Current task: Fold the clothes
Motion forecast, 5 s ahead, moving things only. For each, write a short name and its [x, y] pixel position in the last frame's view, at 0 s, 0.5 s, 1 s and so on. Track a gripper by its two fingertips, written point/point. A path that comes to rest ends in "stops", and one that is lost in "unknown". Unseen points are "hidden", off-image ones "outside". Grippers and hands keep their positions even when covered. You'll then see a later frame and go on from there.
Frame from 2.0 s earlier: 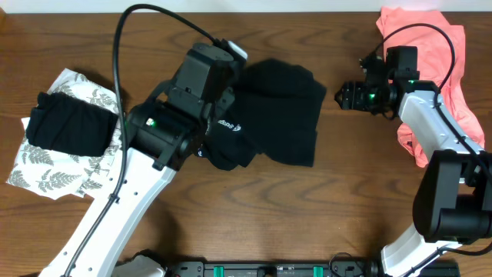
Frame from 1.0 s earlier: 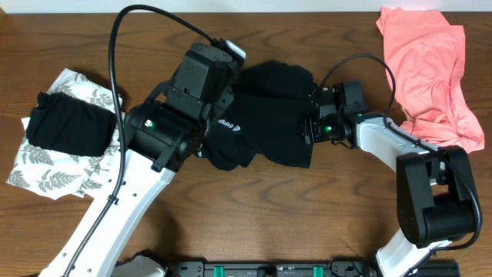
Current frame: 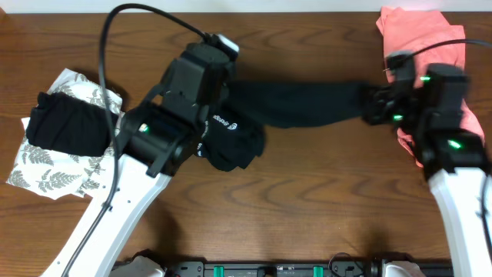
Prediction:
black t-shirt with white logo: [261, 113] [262, 102] [263, 95] [274, 100] [264, 118] [263, 125] [262, 124] [267, 129] [256, 133] [251, 136] [250, 136]
robot's left gripper: [195, 66]/[196, 67] [164, 67]/[166, 67] [157, 55]/[161, 57] [160, 65]/[165, 66] [164, 65]/[168, 67] [174, 62]/[177, 64] [174, 62]/[177, 64] [185, 69]/[187, 71] [206, 67]/[207, 68] stops
robot's right gripper: [363, 86]/[363, 86] [404, 51]/[404, 51] [392, 34]/[392, 34] [392, 42]/[392, 42] [397, 101]/[399, 102] [372, 106]/[372, 106] [373, 103]/[373, 103] [391, 121]/[391, 121] [363, 116]/[375, 118] [347, 121]/[364, 124] [326, 124]/[337, 126]

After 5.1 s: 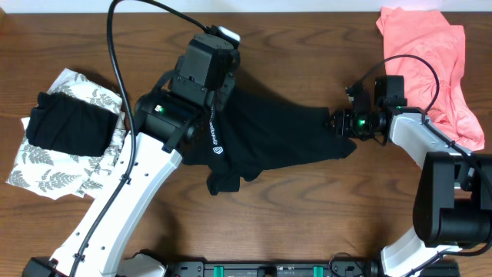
black t-shirt with white logo: [250, 136] [250, 136] [250, 136] [250, 136] [250, 136] [250, 136] [252, 135] [262, 128] [273, 121] [277, 122] [277, 127]
robot's left gripper: [206, 65]/[207, 65] [206, 64]/[208, 65] [206, 64]/[208, 65] [206, 64]/[208, 65] [206, 64]/[208, 65] [206, 64]/[208, 65] [206, 64]/[208, 65] [206, 64]/[208, 65] [195, 61]/[197, 61] [155, 76]/[157, 76] [151, 81]/[153, 82]
robot's right gripper: [325, 124]/[336, 126] [333, 116]/[344, 118] [329, 128]/[340, 130] [325, 128]/[335, 130] [325, 130]/[336, 131] [328, 129]/[339, 130] [324, 132]/[329, 133] [327, 120]/[327, 120] [377, 91]/[377, 91] [422, 68]/[422, 68] [445, 68]/[445, 68]

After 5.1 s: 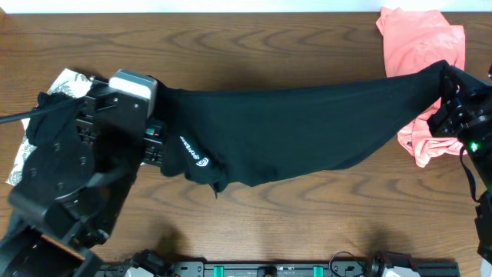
black t-shirt with white logo: [277, 129] [265, 142] [278, 134] [278, 127] stops
robot's left gripper: [149, 80]/[151, 81] [127, 107]/[129, 108] [187, 42]/[188, 42] [185, 15]/[203, 21] [172, 35]/[194, 42] [223, 79]/[226, 80] [207, 113]/[210, 114] [198, 131]/[202, 132] [195, 127]/[208, 126] [197, 130]/[210, 129] [194, 111]/[194, 111]
robot's right gripper: [445, 70]/[445, 70] [450, 88]/[450, 88] [413, 67]/[413, 67] [381, 52]/[392, 54] [363, 72]/[381, 75] [331, 83]/[335, 83] [318, 103]/[323, 103] [314, 107]/[319, 107] stops

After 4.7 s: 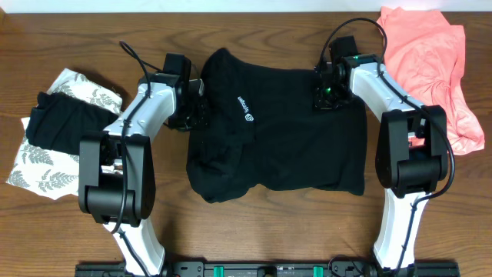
black t-shirt with white logo: [275, 128] [275, 128] [275, 128] [275, 128] [276, 128] [277, 128] [278, 128] [277, 129] [289, 134] stops
robot's left gripper: [202, 124]/[207, 123] [175, 97]/[176, 97] [181, 108]/[197, 101] [199, 119]/[215, 113] [197, 110]/[205, 107] [206, 82]/[215, 82] [221, 101]/[227, 101] [206, 110]/[211, 110] [196, 112]/[200, 112] [188, 100]/[195, 100] [198, 105]/[204, 105]
robot's right gripper: [315, 108]/[319, 108] [315, 108]/[319, 108] [314, 108]/[319, 108] [315, 108]/[319, 108] [315, 108]/[320, 108] [312, 102]/[319, 101] [324, 81]/[329, 81] [335, 94]/[339, 94] [370, 95]/[374, 96] [344, 57]/[345, 57] [237, 59]/[248, 53]

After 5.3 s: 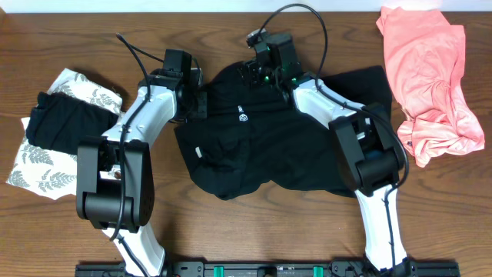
black t-shirt with white logo: [288, 132] [288, 132] [288, 132] [288, 131] [288, 131] [289, 130] [289, 130] [289, 130] [289, 124] [277, 114] [263, 104]
robot's left gripper: [198, 112]/[204, 112] [198, 112]/[204, 112] [198, 111]/[204, 111] [198, 110]/[204, 110] [198, 111]/[204, 111] [197, 110]/[205, 110] [224, 86]/[226, 87] [235, 92]/[236, 92] [227, 80]/[228, 80] [171, 61]/[172, 61] [167, 68]/[176, 67]
robot's right gripper: [238, 68]/[253, 62] [246, 68]/[261, 64] [240, 75]/[255, 71] [250, 72]/[251, 72] [272, 54]/[276, 54] [286, 60]/[302, 60] [340, 83]/[340, 83] [342, 106]/[342, 106] [337, 102]/[337, 102] [338, 88]/[339, 88] [338, 106]/[343, 107]

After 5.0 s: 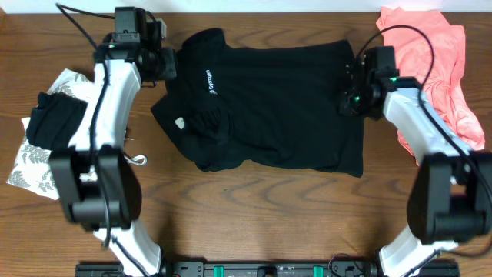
black t-shirt with white logo: [263, 104] [263, 104] [263, 104] [263, 104] [262, 104] [266, 104] [266, 104] [269, 104] [271, 109] [266, 115] [266, 115]
robot's left gripper: [167, 68]/[176, 67] [180, 115]/[189, 113] [202, 157]/[212, 156] [189, 154]/[198, 154] [155, 150]/[164, 147] [175, 155]/[186, 151] [198, 166]/[209, 163] [210, 155]/[211, 155] [190, 141]/[194, 141] [184, 167]/[200, 164] [210, 197]/[227, 198]
robot's right gripper: [338, 106]/[343, 107] [319, 128]/[335, 129] [311, 131]/[329, 130] [318, 141]/[331, 141] [337, 148]/[348, 150] [340, 145]/[358, 149] [337, 139]/[356, 142] stops

